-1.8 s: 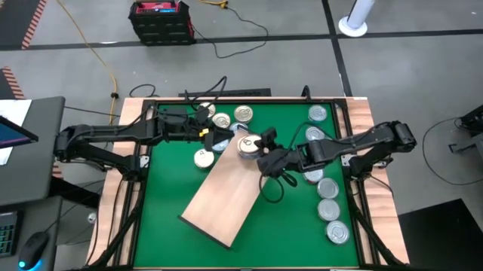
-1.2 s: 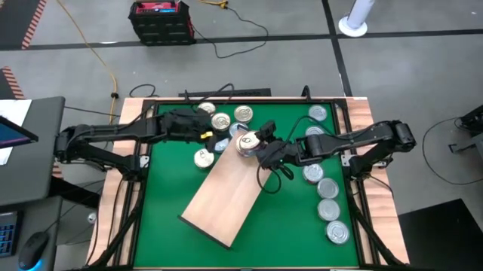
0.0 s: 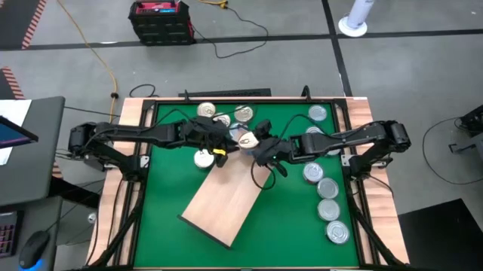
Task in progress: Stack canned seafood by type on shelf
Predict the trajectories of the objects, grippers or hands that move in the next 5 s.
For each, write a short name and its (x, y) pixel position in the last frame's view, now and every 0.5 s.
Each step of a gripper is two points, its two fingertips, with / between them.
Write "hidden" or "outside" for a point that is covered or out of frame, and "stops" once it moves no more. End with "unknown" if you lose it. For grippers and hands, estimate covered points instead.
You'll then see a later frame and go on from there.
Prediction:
silver can with blue label: (315, 135) (315, 135) (315, 135) (315, 135) (315, 135) (315, 135) (315, 135) hidden (315, 135) (309, 139) (302, 143)
robot's left gripper: (239, 145)/(240, 149) (239, 147)/(240, 151) (241, 142)/(242, 146) (237, 134)/(238, 138) (237, 134)/(238, 138) (238, 137)/(239, 141) (238, 140)/(239, 144) (229, 132)/(230, 136) (219, 127)/(221, 130) (212, 117)/(214, 120) (210, 110)/(212, 113)
robot's right gripper: (257, 141)/(253, 130) (259, 137)/(255, 127) (259, 135)/(256, 126) (256, 132)/(253, 122) (255, 142)/(252, 131) (259, 138)/(255, 125) (262, 132)/(256, 122) (277, 123)/(280, 108) (290, 131)/(300, 122) (306, 127)/(317, 121) (313, 135)/(323, 128)

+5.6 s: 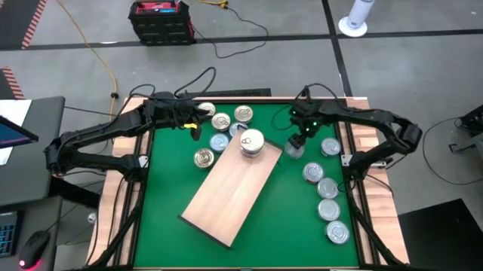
silver can with blue label: (294, 149) (295, 149) (296, 146) (299, 133) (301, 121) (302, 114) (299, 114) (296, 115) (283, 140) (263, 181) (258, 178)
robot's left gripper: (210, 113)/(212, 116) (210, 112)/(212, 116) (210, 111)/(212, 115) (210, 112)/(212, 115) (210, 111)/(212, 115) (211, 112)/(213, 116) (207, 113)/(209, 116) (204, 112)/(206, 115) (214, 119)/(215, 121) (219, 124)/(219, 125) (219, 125)/(219, 125)
robot's right gripper: (296, 143)/(304, 136) (303, 148)/(309, 144) (309, 143)/(309, 143) (317, 132)/(318, 132) (297, 119)/(308, 114) (293, 112)/(307, 108) (294, 124)/(302, 120) (295, 123)/(301, 119) (287, 146)/(289, 138) (267, 186)/(267, 177) (255, 173)/(253, 166)

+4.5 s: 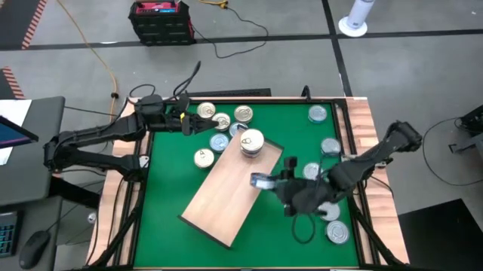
silver can with blue label: (263, 181) (258, 178) (253, 174) (248, 171) stops
gold-lid can with pink label: (206, 111) (206, 111) (206, 111) (206, 111) (206, 111) (206, 111) (206, 111) (205, 114) (193, 111) (187, 111) (188, 112)
robot's left gripper: (219, 124)/(219, 125) (219, 125)/(219, 125) (219, 126)/(219, 127) (209, 135)/(211, 137) (203, 122)/(204, 122) (199, 112)/(201, 111) (196, 114)/(201, 113) (197, 113)/(197, 113) (184, 115)/(184, 115) (184, 104)/(190, 109) (193, 98)/(196, 107)
robot's right gripper: (267, 186)/(267, 177) (255, 173)/(253, 166) (253, 176)/(252, 162) (270, 170)/(276, 153) (288, 150)/(298, 137) (283, 142)/(294, 131) (281, 140)/(292, 130) (280, 140)/(291, 130) (279, 139)/(290, 129) (278, 143)/(288, 133) (275, 142)/(286, 132)

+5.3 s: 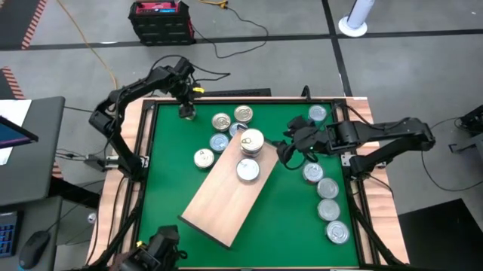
gold-lid can with pink label: (188, 112) (186, 113) (185, 114) (183, 115) (181, 115) (180, 114) (181, 114) (181, 115) (182, 115) (196, 103) (220, 117)
robot's left gripper: (194, 101)/(194, 111) (194, 96)/(193, 106) (193, 103)/(194, 112) (192, 119)/(192, 126) (181, 104)/(190, 108) (178, 101)/(193, 103) (173, 104)/(188, 106) (175, 115)/(189, 115) (180, 113)/(188, 114) (194, 102)/(199, 109) (225, 120)/(226, 131)
robot's right gripper: (272, 143)/(283, 133) (260, 149)/(270, 138) (258, 150)/(268, 140) (257, 151)/(267, 141) (257, 156)/(266, 144) (257, 158)/(266, 145) (257, 157)/(266, 145) (257, 155)/(266, 144) (257, 155)/(267, 143) (269, 146)/(278, 134) (276, 146)/(286, 135)

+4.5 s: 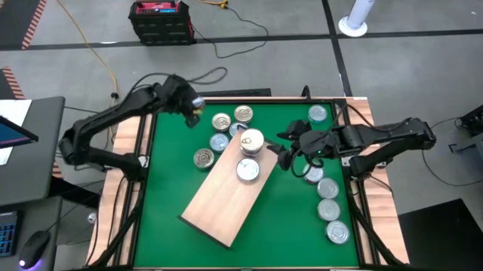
gold-lid can with pink label: (196, 103) (220, 117) (243, 130) (253, 136) stops
robot's left gripper: (194, 102)/(199, 109) (225, 120)/(226, 131) (248, 128)/(247, 137) (253, 133)/(251, 142) (252, 134)/(248, 146) (251, 137)/(247, 150) (252, 135)/(247, 149) (247, 123)/(246, 140) (230, 127)/(231, 137) (207, 118)/(214, 120) (196, 137)/(201, 140)
robot's right gripper: (269, 146)/(278, 134) (276, 146)/(286, 135) (278, 148)/(288, 138) (277, 147)/(286, 137) (276, 147)/(286, 137) (276, 147)/(286, 137) (276, 147)/(286, 137) (282, 145)/(293, 136) (290, 156)/(301, 147) (281, 170)/(290, 163) (283, 160)/(293, 154)

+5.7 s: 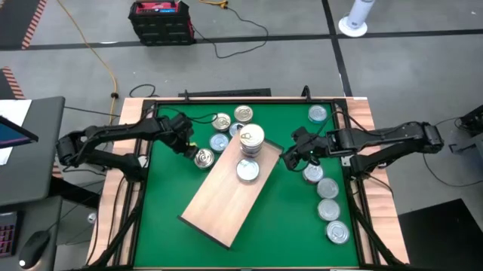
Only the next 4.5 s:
gold-lid can with pink label: (204, 160) (200, 157) (195, 156) (192, 156) (192, 155) hidden hidden (212, 124) (238, 125) (254, 132)
robot's left gripper: (191, 153)/(195, 155) (194, 155)/(197, 156) (186, 151)/(186, 151) (186, 150)/(189, 151) (185, 148)/(195, 151) (186, 155)/(196, 159) (187, 147)/(194, 152) (209, 117)/(211, 128) (235, 121)/(236, 132) (250, 127)/(248, 137)

